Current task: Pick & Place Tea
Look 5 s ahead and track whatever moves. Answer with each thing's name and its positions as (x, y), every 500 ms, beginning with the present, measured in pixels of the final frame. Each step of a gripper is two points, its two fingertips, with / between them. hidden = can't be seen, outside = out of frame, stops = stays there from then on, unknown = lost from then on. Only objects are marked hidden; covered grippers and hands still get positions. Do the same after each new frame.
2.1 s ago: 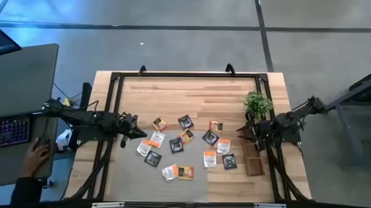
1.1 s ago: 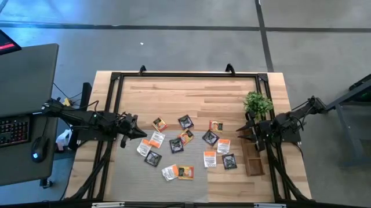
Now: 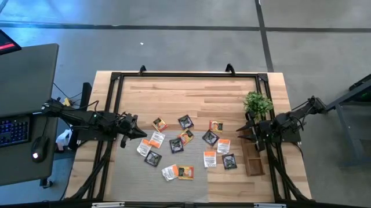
robot's left gripper: (147, 136)/(147, 136) (147, 136)/(147, 136) (147, 136)/(147, 136) (149, 124)/(149, 124) (146, 109)/(146, 110) (148, 113)/(148, 113) (146, 107)/(148, 113) (142, 102)/(144, 108) (147, 99)/(151, 105) (150, 102)/(154, 108) (151, 103)/(154, 108)
robot's right gripper: (238, 137)/(237, 132) (238, 137)/(237, 132) (238, 137)/(237, 132) (238, 137)/(237, 132) (237, 134)/(236, 129) (238, 122)/(238, 116) (246, 109)/(248, 104) (246, 108)/(247, 103) (219, 105)/(221, 100) (214, 117)/(216, 114) (218, 122)/(221, 120)

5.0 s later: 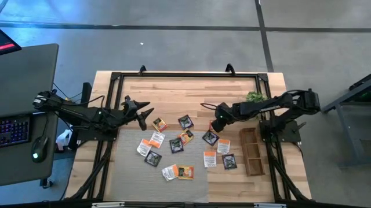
yellow tea packet: (216, 126) (216, 125) (214, 124) (210, 124) (209, 124) (209, 124) (209, 124) (209, 124) (209, 121) (209, 119) hidden
robot's left gripper: (151, 103)/(154, 108) (150, 104)/(154, 109) (150, 104)/(154, 109) (150, 104)/(154, 109) (150, 104)/(154, 109) (151, 104)/(154, 109) (151, 104)/(154, 109) (151, 104)/(154, 109) (153, 109)/(156, 115) (155, 114)/(157, 119) (155, 114)/(157, 119)
robot's right gripper: (218, 122)/(221, 120) (220, 124)/(223, 122) (219, 122)/(219, 122) (211, 120)/(211, 120) (211, 124)/(212, 121) (209, 120)/(210, 116) (210, 127)/(211, 123) (212, 128)/(213, 124) (214, 127)/(216, 121) (216, 123)/(216, 122) (241, 124)/(241, 123)

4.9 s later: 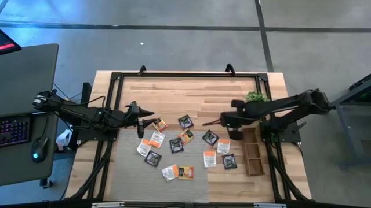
yellow tea packet: (159, 124) (159, 124) (159, 124) (159, 124) (159, 124) (159, 124) (159, 124) (159, 124) (159, 124) (161, 126) (165, 131)
robot's left gripper: (155, 114)/(157, 119) (155, 117)/(156, 123) (155, 117)/(156, 123) (155, 116)/(156, 123) (154, 113)/(156, 119) (154, 114)/(156, 119) (149, 122)/(154, 125) (151, 123)/(156, 125) (152, 123)/(156, 124) (154, 123)/(154, 123) (161, 126)/(161, 126)
robot's right gripper: (232, 121)/(232, 121) (260, 135)/(260, 135) (261, 133)/(261, 133) (261, 135)/(260, 131) (253, 136)/(253, 131) (215, 134)/(216, 130) (199, 125)/(200, 121) (193, 116)/(194, 112) (193, 117)/(193, 113) (193, 118)/(193, 114) (193, 121)/(193, 117)

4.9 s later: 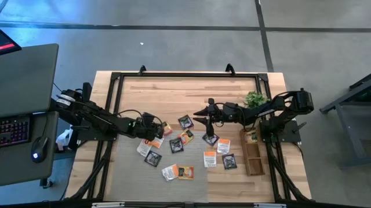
yellow tea packet: (165, 129) (166, 138) (168, 140) (169, 142) (172, 142) (172, 141) (172, 141) (178, 139) (207, 131) (235, 124) (248, 133)
yellow tea packet: (185, 136) (185, 136) (185, 136) (185, 136) (185, 136) hidden hidden hidden hidden (201, 127) (201, 127)
robot's left gripper: (160, 125)/(160, 125) (162, 131)/(162, 131) (164, 135)/(164, 135) (166, 135)/(166, 135) (169, 135)/(169, 135) (169, 133)/(169, 133) (169, 134)/(169, 135) (167, 128)/(170, 132) (166, 125)/(169, 129) (167, 128)/(170, 132) (168, 132)/(170, 137)
robot's right gripper: (193, 119)/(193, 115) (189, 130)/(189, 126) (176, 133)/(176, 129) (174, 135)/(174, 132) (174, 136)/(175, 132) (175, 140)/(175, 140) (175, 138)/(175, 138) (178, 135)/(178, 135) (207, 124)/(207, 124) (239, 127)/(239, 127) (256, 136)/(256, 136)

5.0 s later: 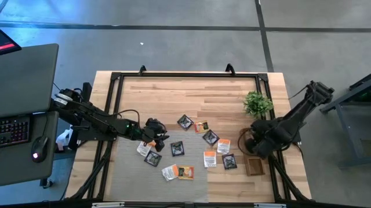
robot's right gripper: (256, 136)/(256, 136) (251, 134)/(251, 134) (253, 137)/(255, 135) (251, 140)/(255, 136) (246, 134)/(250, 130) (246, 129)/(247, 129) (245, 128)/(247, 126) (244, 132)/(248, 128) (246, 131)/(247, 130) stops

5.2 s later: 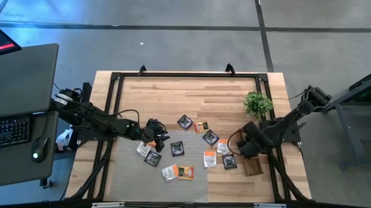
yellow tea packet: (201, 127) (201, 127) (201, 127) (201, 127) (201, 127) (201, 126) (199, 126) (202, 131) (205, 129) (208, 127) (227, 131)
robot's right gripper: (250, 137)/(252, 136) (245, 138)/(250, 134) (210, 127)/(213, 122) (201, 123)/(204, 120) (203, 124)/(205, 122) (202, 123)/(205, 121) (202, 124)/(202, 124) (202, 125)/(204, 122) (202, 129)/(204, 124) (205, 124)/(206, 124) (248, 131)/(248, 131)

